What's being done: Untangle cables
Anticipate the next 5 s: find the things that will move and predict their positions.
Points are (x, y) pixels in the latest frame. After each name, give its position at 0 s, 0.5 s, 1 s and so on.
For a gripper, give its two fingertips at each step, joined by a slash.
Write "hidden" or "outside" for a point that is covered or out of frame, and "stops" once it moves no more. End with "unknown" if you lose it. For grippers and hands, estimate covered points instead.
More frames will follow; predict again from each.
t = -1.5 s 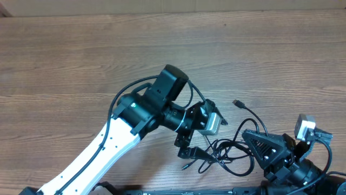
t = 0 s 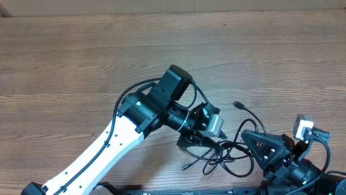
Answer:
tangled black cables: (229, 150) (231, 152) (232, 153) (232, 153) (232, 153) (232, 152) (227, 144) (221, 128) (218, 121) (219, 126) (214, 116)
robot's left gripper: (226, 140)/(223, 150) (229, 144)/(225, 153) (227, 148)/(227, 148) (232, 139)/(223, 161) (233, 142)/(224, 163) (233, 153)/(233, 154) (232, 149)/(232, 149) (214, 113)/(214, 113) (213, 111)/(213, 111) (215, 117)/(215, 117) (210, 106)/(210, 106)
robot's right gripper: (243, 132)/(243, 132) (243, 132)/(243, 132) (243, 132)/(243, 132) (243, 132)/(243, 132) (243, 132)/(243, 132) (243, 133)/(243, 133) (242, 131)/(242, 131) (247, 128)/(249, 131) (243, 126)/(251, 131) (247, 123)/(255, 131) (250, 121)/(260, 130)

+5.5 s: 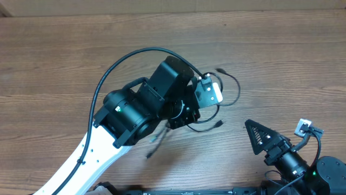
tangled black cables: (203, 108) (192, 120) (188, 125) (188, 127) (188, 120) (187, 113) (187, 106) (180, 104) (180, 106) (191, 115) (199, 121)
robot's left gripper: (196, 101)/(196, 102) (195, 115)/(195, 116) (195, 118)/(195, 118) (199, 114)/(199, 115) (203, 117)/(203, 117) (203, 96)/(203, 96) (181, 78)/(181, 78) (171, 74)/(171, 74) (167, 78)/(167, 78) (186, 81)/(186, 81) (185, 83)/(186, 83)
robot's right gripper: (247, 122)/(259, 126) (228, 107)/(240, 112) (213, 111)/(224, 110) (214, 110)/(225, 110) (212, 106)/(227, 115) (215, 114)/(232, 126) (217, 116)/(234, 128) (217, 116)/(234, 129) (215, 98)/(229, 101) (215, 122)/(226, 104) (214, 129)/(225, 112)

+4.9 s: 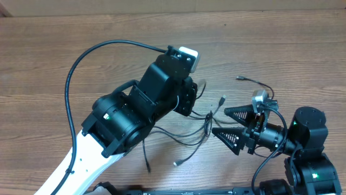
tangled black cables: (199, 122) (200, 118) (201, 115) (201, 115) (201, 115) (201, 115) (201, 115) (201, 115) (199, 112) (201, 106) (208, 105)
robot's left gripper: (189, 82)/(191, 83) (146, 86)/(162, 89) (163, 98)/(181, 107) (172, 111)/(188, 130) (181, 123)/(193, 142) (184, 126)/(196, 145) (183, 129)/(191, 140) (184, 130)/(190, 140) (188, 139)/(188, 139) (192, 118)/(192, 118) (189, 116)/(189, 116)
robot's right gripper: (214, 129)/(224, 111) (217, 130)/(234, 122) (221, 134)/(240, 130) (223, 133)/(244, 130) (223, 132)/(244, 130) (221, 131)/(242, 130) (221, 131)/(242, 130) (221, 131)/(242, 130) (221, 131)/(242, 130) (221, 127)/(242, 126) (212, 120)/(221, 114)

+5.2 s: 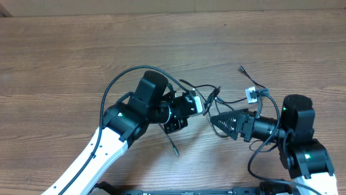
tangled black cables: (211, 104) (219, 110) (221, 110) (218, 114) (216, 116) (221, 113) (231, 104) (197, 101) (164, 99) (98, 97) (134, 87)
robot's left gripper: (196, 114)/(196, 114) (205, 117)/(205, 117) (207, 118)/(207, 119) (206, 108)/(206, 108) (177, 118)/(177, 118) (164, 123)/(164, 123) (151, 115)/(151, 115) (127, 103)/(127, 103) (88, 96)/(88, 96) (77, 94)/(77, 94) (119, 79)/(119, 79)
robot's right gripper: (212, 119)/(219, 115) (209, 111)/(215, 108) (209, 112)/(212, 109) (210, 114)/(210, 114) (209, 111)/(209, 111) (229, 93)/(229, 93) (272, 88)/(272, 88) (279, 87)/(279, 87) (282, 86)/(282, 86) (283, 86)/(283, 86) (280, 86)/(277, 86)

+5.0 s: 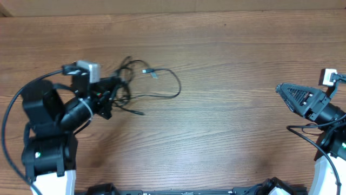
tangled black cables: (134, 87) (179, 94) (184, 96) (180, 102) (180, 103) (180, 103) (180, 103) (180, 103) (180, 107) (185, 89) (185, 86)
robot's left gripper: (119, 79)/(119, 79) (169, 94)/(169, 94) (132, 107)/(132, 107) (114, 101)/(143, 103) (148, 93)/(167, 107) (162, 87)/(178, 104) (166, 83)/(182, 99) (176, 88)/(184, 97) (183, 97)/(183, 97) (192, 70)/(192, 70) (189, 56)/(189, 56)
robot's right gripper: (280, 86)/(277, 86) (278, 87)/(275, 86) (278, 87)/(275, 86) (278, 87)/(275, 86) (278, 87)/(275, 86) (278, 87)/(275, 86) (278, 87)/(276, 86) (278, 87)/(276, 86) (278, 87)/(276, 86) (264, 90)/(261, 87) (217, 109)/(214, 105)

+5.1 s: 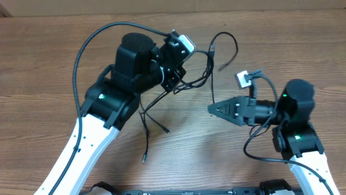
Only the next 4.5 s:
tangled black cables: (185, 87) (178, 89) (176, 96) (174, 100) (170, 98) (166, 97) (172, 103) (176, 105) (176, 105) (172, 105)
robot's left gripper: (187, 57)/(187, 57) (175, 60)/(175, 60) (175, 70)/(175, 70) (179, 74)/(179, 74) (168, 66)/(168, 66) (160, 66)/(161, 66) (183, 77)/(183, 77) (188, 81)/(188, 81) (190, 82)/(190, 83) (182, 77)/(182, 77)
robot's right gripper: (209, 109)/(208, 108) (193, 100)/(204, 94) (196, 89)/(204, 85) (202, 87)/(202, 87) (196, 98)/(196, 98) (195, 102)/(200, 100) (194, 98)/(207, 91) (202, 93)/(204, 92) (202, 93)/(202, 93) (197, 96)/(197, 96)

